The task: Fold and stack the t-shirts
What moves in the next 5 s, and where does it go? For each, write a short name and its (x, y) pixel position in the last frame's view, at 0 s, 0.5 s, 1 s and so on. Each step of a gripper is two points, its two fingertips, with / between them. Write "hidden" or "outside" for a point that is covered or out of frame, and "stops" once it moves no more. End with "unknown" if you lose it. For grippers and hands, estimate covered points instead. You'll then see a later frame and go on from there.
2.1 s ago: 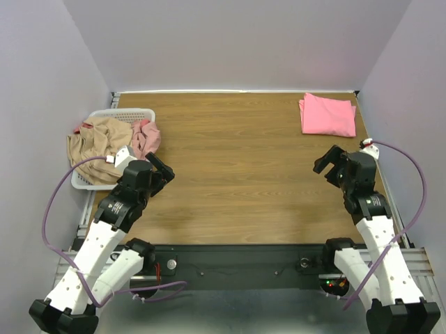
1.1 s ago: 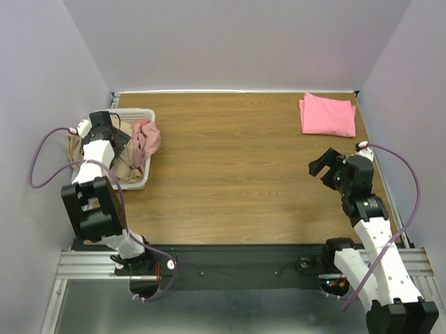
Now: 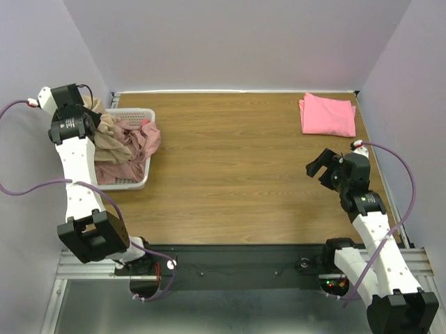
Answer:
tan t-shirt: (102, 135) (109, 149) (112, 154) (112, 153) (113, 153) (142, 144) (223, 137) (282, 156) (251, 182) stops
left gripper: (95, 120)/(93, 118) (106, 140)/(100, 136) (108, 146)/(90, 131) (102, 148)/(83, 139) (98, 149)/(93, 147) (142, 107)/(140, 108) (234, 88)/(232, 92) (247, 127)/(242, 133) (199, 178)/(183, 190) (191, 204)/(176, 215) (188, 208)/(186, 210)
right gripper: (309, 173)/(322, 183) (309, 173)/(322, 183) (308, 173)/(322, 183) (307, 173)/(320, 184) (307, 173)/(320, 184) (307, 173)/(320, 184) (308, 173)/(321, 184) (308, 173)/(322, 184) (306, 176)/(320, 186) (300, 189)/(315, 198) (297, 197)/(315, 207)

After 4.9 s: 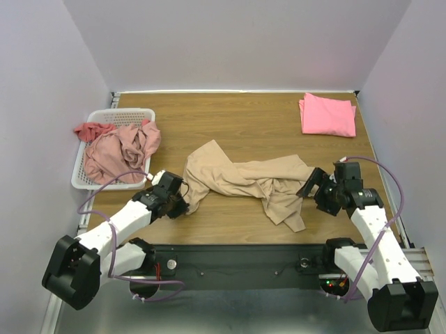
tan t-shirt: (251, 182) (252, 180) (252, 180) (252, 179) (233, 161) (235, 162) (247, 173) (272, 166) stops
left gripper: (188, 208)/(185, 211) (190, 205)/(187, 208) (188, 203)/(185, 206) (185, 195)/(183, 198) (138, 142)/(137, 147) (132, 125)/(130, 130) (145, 126)/(144, 131) (181, 130)/(179, 133) (191, 130)/(180, 136) (194, 131)/(176, 140) (192, 138)/(175, 144)
right gripper: (299, 195)/(317, 205) (284, 214)/(302, 221) (293, 219)/(300, 223) (296, 215)/(300, 218) (341, 144)/(341, 148) (354, 117)/(354, 122) (352, 113)/(352, 118) (324, 107)/(327, 109) (312, 114)/(322, 118) (302, 132)/(317, 138) (289, 165)/(305, 171)

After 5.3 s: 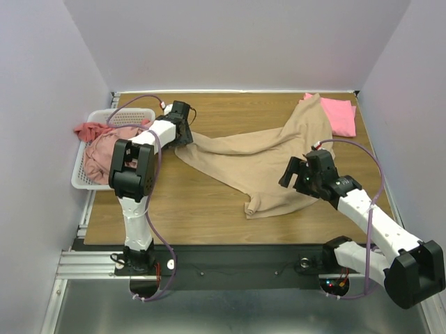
tan t-shirt: (275, 164) (275, 164) (275, 164) (275, 164) (275, 164) (275, 164) (250, 151) (229, 132) (222, 139) (223, 137) (226, 129)
left gripper: (191, 142)/(174, 147) (188, 144)/(175, 147) (183, 143)/(180, 145) (178, 160)/(175, 163) (176, 161)/(174, 164) (175, 157)/(173, 160) (164, 127)/(163, 131) (138, 78)/(137, 82) (127, 61)/(126, 65) (122, 69)/(120, 74) (155, 63)/(153, 66)
right gripper: (282, 184)/(298, 191) (283, 186)/(299, 192) (284, 189)/(300, 195) (253, 224)/(270, 222) (248, 221)/(258, 220) (249, 207)/(252, 210) (262, 169)/(265, 172) (313, 103)/(314, 107) (328, 66)/(328, 71) (330, 58)/(331, 63) (300, 61)/(302, 65)

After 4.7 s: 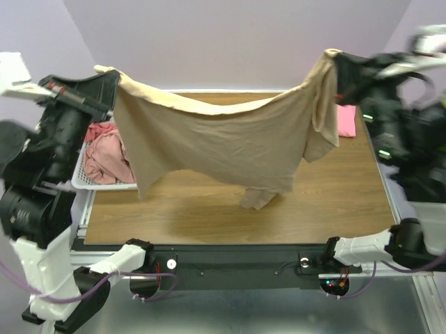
tan t-shirt: (224, 132) (226, 127) (243, 61) (244, 111) (247, 179) (253, 188) (253, 186) (253, 186) (253, 186) (250, 185) (248, 184)
left gripper: (118, 72)/(116, 77) (174, 58)/(172, 61) (153, 35)/(153, 40) (121, 72)/(119, 76) (145, 81)/(143, 86) (188, 107)/(174, 115) (209, 115)/(190, 123) (211, 142)/(193, 151) (209, 155)/(191, 165) (204, 156)/(187, 166) (201, 157)/(184, 168)
right gripper: (335, 56)/(336, 61) (283, 64)/(285, 67) (323, 26)/(323, 30) (393, 35)/(391, 40) (351, 46)/(351, 51) (287, 109)/(301, 112) (277, 121)/(293, 125) (273, 142)/(289, 144) (272, 148)/(283, 148) (276, 138)/(279, 139) (274, 122)/(279, 124)

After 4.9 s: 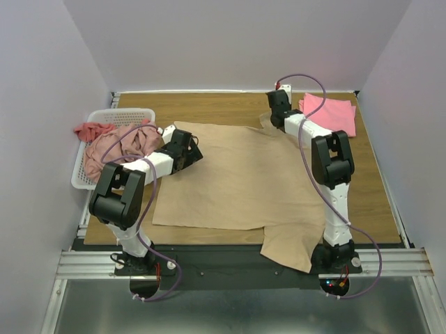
tan t-shirt: (248, 184) (247, 184) (247, 184) (247, 183) (246, 173) (245, 164) stops
left gripper: (201, 157)/(184, 168) (199, 159)/(181, 170) (199, 152)/(181, 163) (200, 140)/(181, 147) (196, 127)/(177, 134) (194, 118)/(176, 125) (194, 146)/(176, 160) (177, 193)/(161, 212) (169, 193)/(152, 217) (163, 199)/(156, 208) (162, 203)/(159, 207)
right gripper: (273, 123)/(277, 125) (276, 117)/(292, 121) (281, 136)/(296, 140) (276, 143)/(292, 146) (270, 129)/(286, 132) (269, 125)/(285, 126) (281, 150)/(297, 154) (286, 186)/(304, 193) (285, 187)/(303, 194) (287, 193)/(304, 199) (274, 226)/(293, 228)

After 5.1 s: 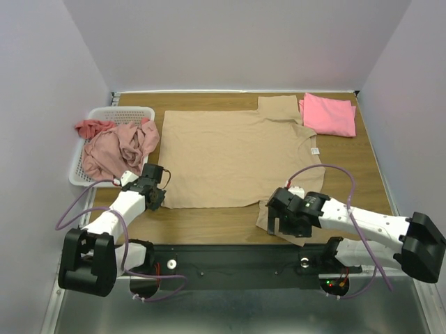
tan t-shirt: (245, 164) (245, 164) (245, 164) (245, 164) (245, 164) (245, 164) (244, 158) (243, 151) (242, 147) stops
left gripper: (162, 203)/(159, 207) (162, 203)/(159, 207) (162, 203)/(159, 207) (161, 204)/(158, 207) (161, 204)/(158, 208) (162, 202)/(159, 205) (162, 188)/(159, 191) (161, 176)/(158, 178) (159, 165)/(156, 167) (161, 160)/(157, 163) (168, 143)/(156, 163)
right gripper: (270, 233)/(291, 235) (276, 234)/(293, 236) (278, 233)/(291, 236) (286, 236)/(290, 237) (287, 236)/(291, 237) (291, 227)/(294, 229) (283, 195)/(287, 197) (282, 168)/(286, 170) (283, 155)/(286, 157) (281, 147)/(285, 149) (271, 141)/(287, 143)

